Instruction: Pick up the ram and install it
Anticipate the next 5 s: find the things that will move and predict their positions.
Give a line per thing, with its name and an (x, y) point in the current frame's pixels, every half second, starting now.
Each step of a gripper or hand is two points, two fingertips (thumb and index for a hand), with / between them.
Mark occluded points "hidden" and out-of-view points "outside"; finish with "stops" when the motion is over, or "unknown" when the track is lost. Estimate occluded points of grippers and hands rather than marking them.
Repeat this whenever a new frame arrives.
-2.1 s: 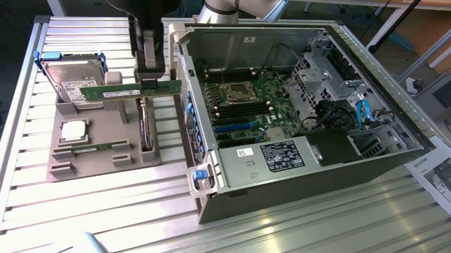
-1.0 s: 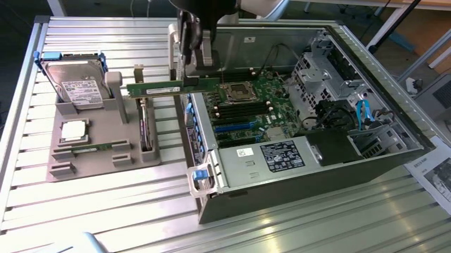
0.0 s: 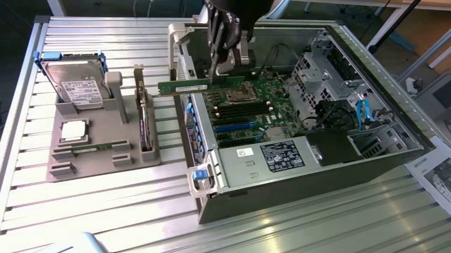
green RAM stick: (202, 85) (211, 85) (221, 84) (232, 83) (242, 82) (252, 81) (262, 81) (268, 80) (272, 81) (271, 82) (271, 84)
black robot gripper: (218, 84)/(218, 80) (229, 83)/(228, 80) (239, 83)/(238, 79) (249, 82)/(248, 78) (258, 81)/(258, 78) (268, 80)/(268, 77) (279, 80)/(278, 77) (285, 79)/(284, 76) (289, 79)/(288, 76) (288, 81)/(287, 78) (287, 83)/(286, 80)

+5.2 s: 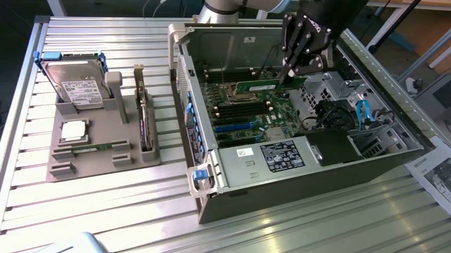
green RAM stick: (271, 85) (271, 87) (270, 87) (270, 87) (269, 85) (268, 82) (265, 79) (264, 76) (262, 74) (261, 71) (260, 68)
black robot gripper: (287, 84)/(286, 81) (287, 85)/(286, 82) (287, 86)/(286, 83) (286, 86)/(285, 83) (285, 83)/(284, 81) (283, 81)/(282, 78) (281, 78)/(280, 75) (279, 75)/(279, 72) (278, 72)/(277, 69) (277, 70)/(276, 67) (275, 67)/(274, 64)

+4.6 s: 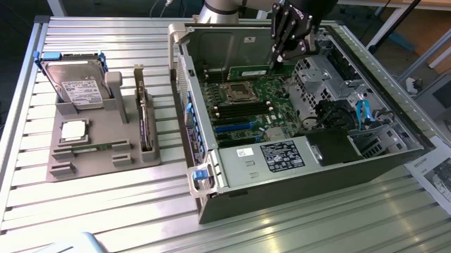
green RAM stick: (261, 71) (259, 67) (258, 64) (258, 63) (257, 63) (257, 63) (257, 63) (257, 63) (256, 65) (255, 68) (253, 71)
black robot gripper: (276, 70)/(276, 67) (274, 66)/(273, 63) (273, 63)/(272, 60) (272, 61)/(271, 58) (271, 61)/(271, 58) (271, 61)/(271, 58) (271, 61)/(271, 58) (271, 62)/(271, 59) (270, 64)/(269, 61) (268, 67)/(268, 64) (267, 69)/(266, 66)
human hand: outside outside outside outside outside (352, 238)/(363, 225) (364, 180)/(372, 165) outside outside outside outside

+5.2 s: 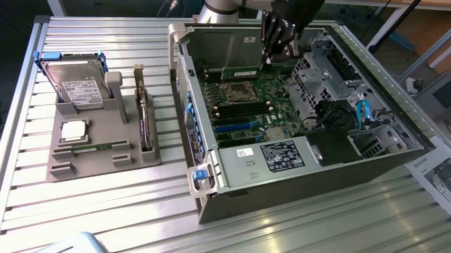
green RAM stick: (253, 72) (252, 74) (251, 76) (250, 79) (249, 81) (248, 83) (248, 85) (247, 86) (246, 88) stops
black robot gripper: (266, 70)/(266, 67) (265, 73)/(265, 70) (264, 75)/(264, 72) (263, 77)/(263, 74) (262, 79)/(261, 77) (261, 81)/(260, 79) (260, 83)/(260, 80) (259, 84)/(259, 82) (259, 86)/(258, 84) stops

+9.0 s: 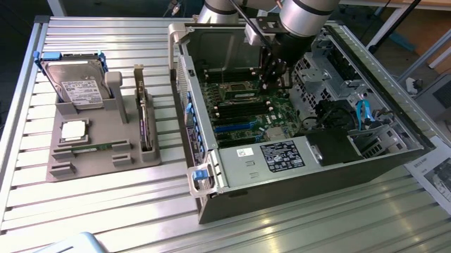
green RAM stick: (252, 93) (251, 94) (251, 95) (251, 96) (250, 97) (250, 98) (249, 100) (249, 101) stops
black robot gripper: (264, 92)/(263, 89) (263, 93)/(262, 90) (263, 94)/(262, 91) (262, 95)/(261, 93) (262, 97)/(261, 94) (261, 98)/(260, 95) (261, 99)/(260, 96) (260, 100)/(259, 97) stops

